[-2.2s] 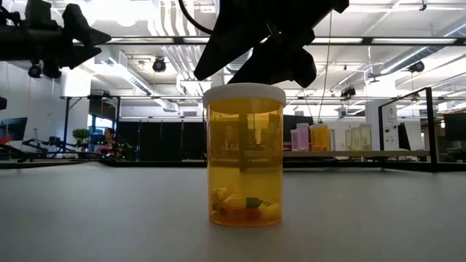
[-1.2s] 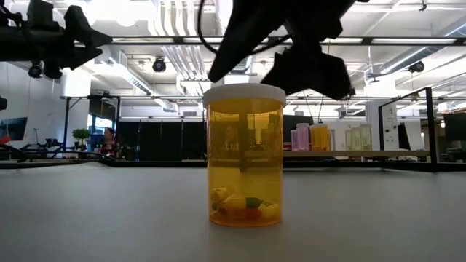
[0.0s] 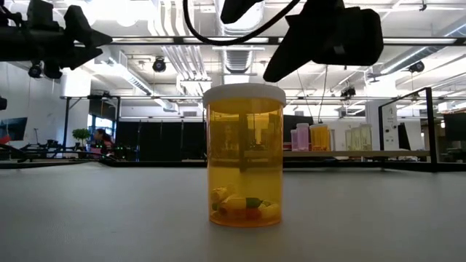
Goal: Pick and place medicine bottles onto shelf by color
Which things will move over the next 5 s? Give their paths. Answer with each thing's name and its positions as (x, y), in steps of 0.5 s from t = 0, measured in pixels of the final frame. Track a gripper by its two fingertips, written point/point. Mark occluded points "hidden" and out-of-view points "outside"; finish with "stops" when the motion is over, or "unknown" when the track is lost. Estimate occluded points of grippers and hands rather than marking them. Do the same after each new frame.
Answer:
amber pill bottle with white cap: (245, 154) (245, 154) (245, 154) (246, 154) (248, 154) (250, 154) (263, 146) (292, 129) (320, 116) (335, 122) (336, 126)
robot's right gripper: outside/(267, 58) outside/(283, 80) (215, 6)/(271, 100) (203, 34)/(261, 118) (198, 47)/(258, 125) (207, 69)/(245, 114) (238, 98)/(269, 118) (263, 91)/(284, 102) (307, 100)/(326, 109) (324, 111)/(343, 118) (323, 115)/(342, 122)

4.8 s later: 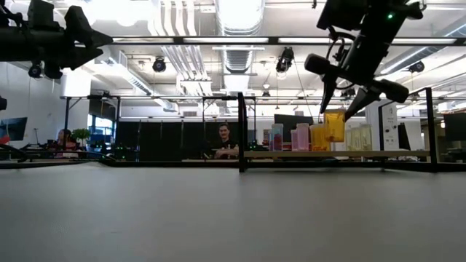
amber pill bottle with white cap: (335, 124) (336, 127) (337, 135) (334, 135) stops
robot's right gripper: (323, 113)/(342, 120) (325, 117)/(344, 124) (327, 122)/(345, 129) (325, 127)/(343, 133) (321, 126)/(339, 131) (319, 125)/(343, 133) (312, 112)/(344, 121) (296, 71)/(321, 88) (313, 48)/(323, 71) (337, 54)/(342, 72) (340, 55)/(346, 71)

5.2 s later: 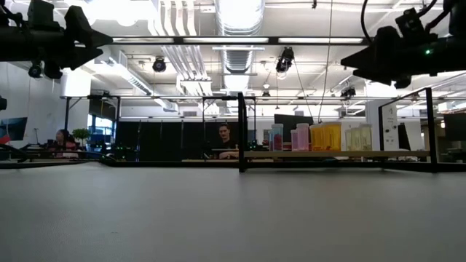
robot's right gripper: (340, 63)/(351, 73) (342, 66)/(355, 77) (347, 55)/(359, 70) (362, 34)/(372, 55) (366, 37)/(379, 57) stops

